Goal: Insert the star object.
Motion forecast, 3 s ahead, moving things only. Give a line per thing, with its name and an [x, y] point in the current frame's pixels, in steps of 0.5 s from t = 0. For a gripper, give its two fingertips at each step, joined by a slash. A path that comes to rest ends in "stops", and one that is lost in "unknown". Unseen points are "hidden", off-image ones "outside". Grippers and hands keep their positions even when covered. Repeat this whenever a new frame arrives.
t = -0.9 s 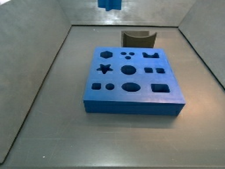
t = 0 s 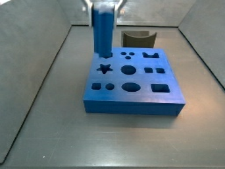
blue star peg: [103, 31] [102, 49] [103, 52] [104, 52] [104, 53] [102, 60] [99, 66]
blue board with shaped holes: [132, 81] [132, 81] [132, 81] [132, 81] [132, 81] [129, 81] [126, 80]
gripper: [111, 28]/[94, 26] [110, 47]/[95, 45] [110, 48]/[95, 46] [111, 47]/[97, 46] [112, 47]/[98, 48] [107, 55]/[94, 57] [104, 63]/[91, 65]

